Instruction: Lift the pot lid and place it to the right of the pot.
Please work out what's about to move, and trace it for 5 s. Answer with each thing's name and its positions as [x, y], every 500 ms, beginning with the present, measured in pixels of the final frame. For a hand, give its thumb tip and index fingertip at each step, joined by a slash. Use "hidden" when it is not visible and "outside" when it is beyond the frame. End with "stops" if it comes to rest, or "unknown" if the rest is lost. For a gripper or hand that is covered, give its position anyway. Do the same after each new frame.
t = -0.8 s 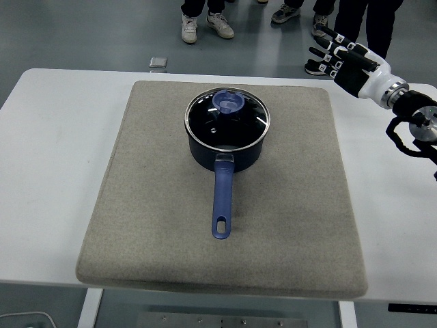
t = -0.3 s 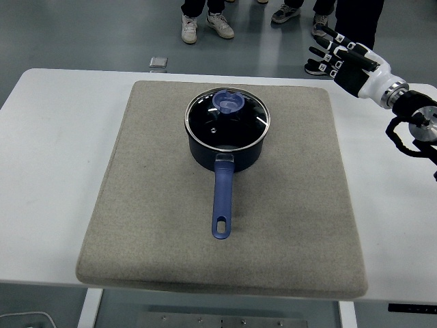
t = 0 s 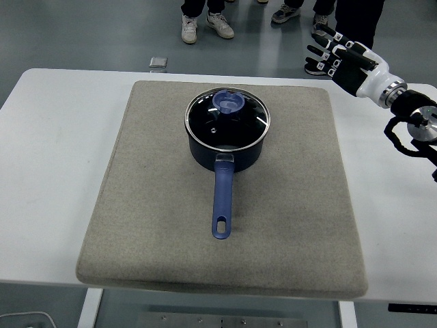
black and white robot hand: [316, 39]/[317, 25] [312, 34]/[317, 22] [301, 49]/[303, 26] [285, 62]/[284, 25] [270, 83]/[253, 46] [255, 103]/[225, 66] [245, 115]/[213, 81] [244, 118]/[212, 86] [241, 118]/[211, 92] [241, 116]/[212, 93] [240, 113]/[213, 92]

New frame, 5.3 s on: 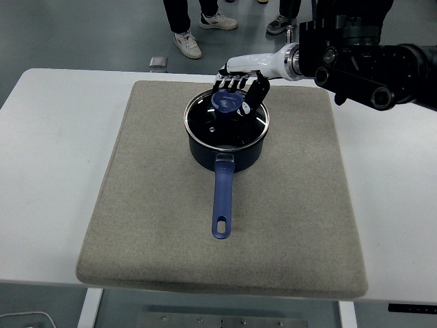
glass pot lid with blue knob: [227, 119] [227, 121] [227, 118] [256, 104] [292, 94] [310, 99] [313, 115] [302, 129] [299, 134] stops
black and white robot hand: [240, 113]/[213, 92] [240, 114]/[214, 94] [240, 111]/[214, 90] [268, 97]/[243, 75] [302, 88]/[280, 66] [320, 95]/[301, 71] [324, 111]/[307, 88] [315, 124]/[299, 99] [304, 113]/[290, 77] [287, 78]/[283, 45] [294, 47]/[296, 23]

